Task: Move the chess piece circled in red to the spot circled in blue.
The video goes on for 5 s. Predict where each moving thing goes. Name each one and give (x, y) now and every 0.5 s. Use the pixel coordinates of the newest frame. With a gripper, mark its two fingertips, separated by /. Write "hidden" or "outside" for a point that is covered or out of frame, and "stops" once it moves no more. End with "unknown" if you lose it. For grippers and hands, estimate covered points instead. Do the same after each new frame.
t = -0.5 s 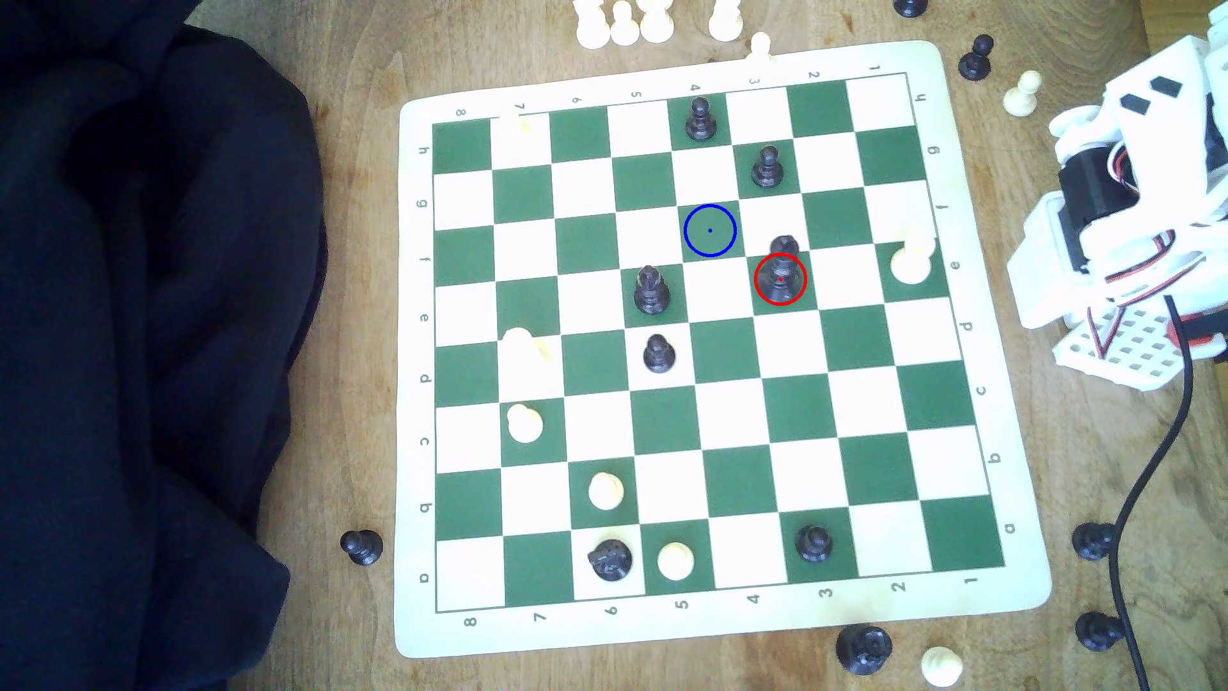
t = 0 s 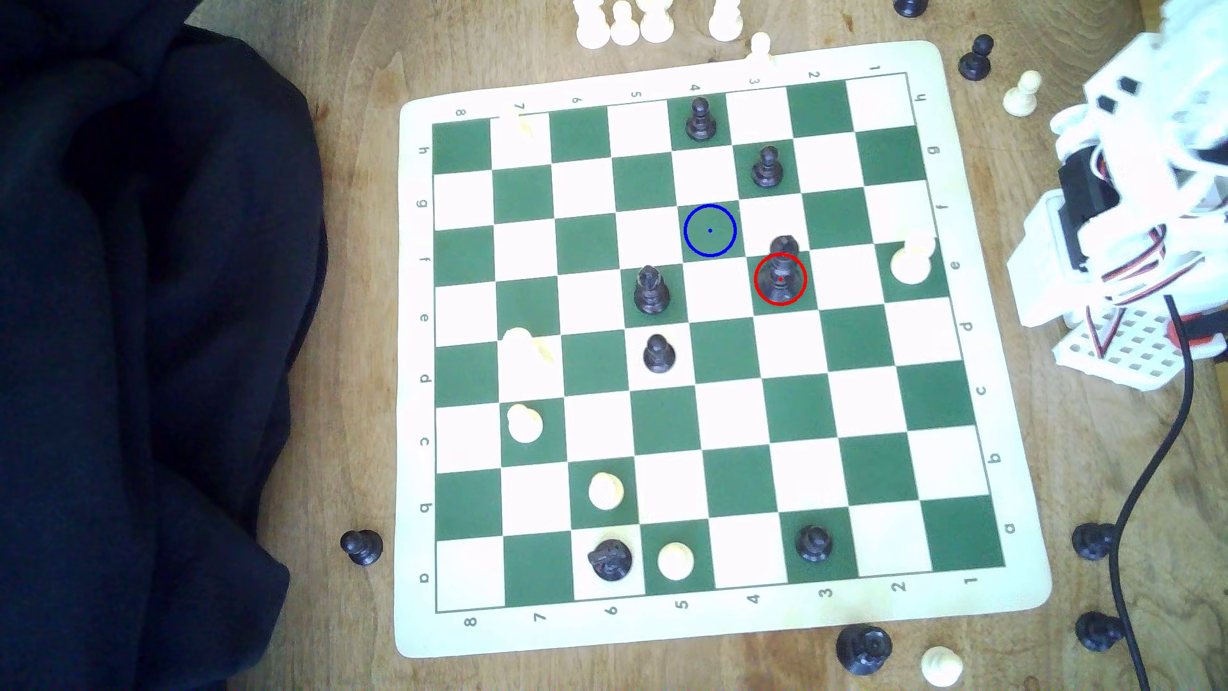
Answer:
black chess king: (781, 271) (781, 271) (781, 271) (781, 271) (781, 271) (781, 271) (781, 271) (781, 271) (781, 271) (744, 242) (713, 220)
gripper: outside outside (743, 117)/(743, 117) (784, 155)/(779, 173) (789, 203)/(779, 239) (785, 224)/(775, 262) (768, 241)/(762, 272) (770, 243)/(765, 269) (779, 245)/(777, 259) (766, 234)/(764, 246) (731, 206)/(728, 218)

